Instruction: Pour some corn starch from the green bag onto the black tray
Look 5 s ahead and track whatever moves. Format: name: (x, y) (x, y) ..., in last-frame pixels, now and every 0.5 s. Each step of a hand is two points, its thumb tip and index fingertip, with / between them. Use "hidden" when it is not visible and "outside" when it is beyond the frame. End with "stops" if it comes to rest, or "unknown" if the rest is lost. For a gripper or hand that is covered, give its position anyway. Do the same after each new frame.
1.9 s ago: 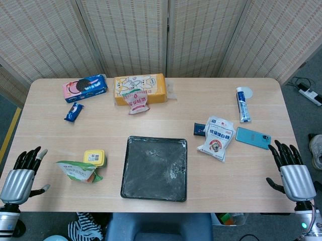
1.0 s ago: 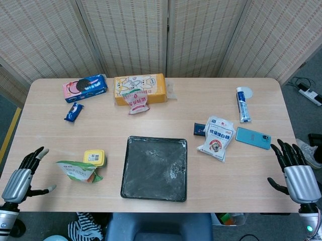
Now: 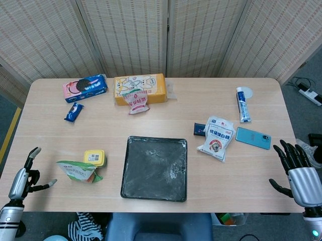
green and white corn starch bag: (80, 172) (80, 172) (80, 172) (83, 170) (88, 167) (90, 166) stops
left robot hand: (56, 180)/(41, 148) (60, 177)/(43, 150) (65, 175)/(49, 150) (74, 173)/(60, 148) (78, 172)/(66, 145) (80, 167)/(66, 140) (74, 166)/(57, 139) (76, 182)/(60, 152) (80, 189)/(63, 160) (85, 188)/(68, 161) (89, 189)/(72, 162)
right robot hand: (269, 180)/(274, 146) (267, 181)/(270, 147) (265, 182)/(268, 148) (265, 181)/(266, 147) (265, 181)/(266, 147) (265, 181)/(266, 147) (265, 181)/(267, 148) (265, 182)/(267, 148) (265, 183)/(267, 149) stops

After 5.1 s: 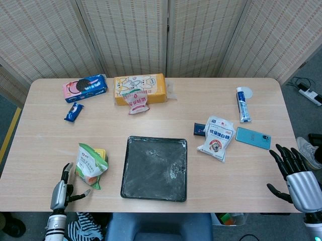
green and white corn starch bag: (91, 166) (92, 166) (94, 167) (94, 168) (94, 171) (92, 173) (95, 172) (109, 167) (132, 168) (138, 167) (142, 172)
left robot hand: (90, 190)/(72, 163) (95, 188)/(78, 160) (97, 187)/(81, 160) (97, 186)/(81, 160) (96, 186)/(84, 169) (94, 187)/(83, 173) (94, 186)/(85, 170) (105, 181)/(99, 163) (124, 179)/(121, 162) (128, 178)/(128, 160) (133, 182)/(134, 165)

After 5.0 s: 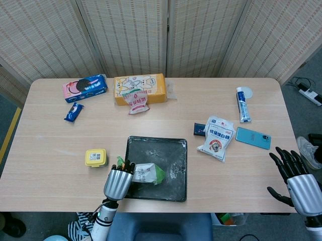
green and white corn starch bag: (142, 172) (142, 172) (141, 173) (140, 172) (137, 168) (119, 164) (94, 164) (90, 169) (88, 167) (85, 168) (90, 167)
left robot hand: (133, 182)/(134, 165) (132, 181)/(134, 164) (132, 182)/(135, 165) (131, 181)/(134, 164) (127, 178)/(126, 161) (113, 176)/(106, 159) (95, 178)/(83, 161) (91, 183)/(78, 168) (90, 181)/(78, 165) (90, 182)/(76, 156) (93, 187)/(80, 156)

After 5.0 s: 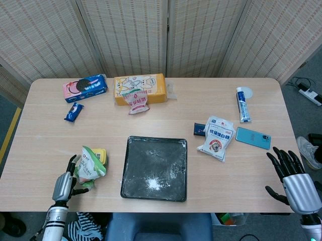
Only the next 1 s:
left robot hand: (93, 187)/(80, 156) (74, 188)/(65, 152) (49, 188)/(46, 154)
right robot hand: (266, 187)/(267, 153) (267, 186)/(269, 153) (275, 180)/(281, 146)

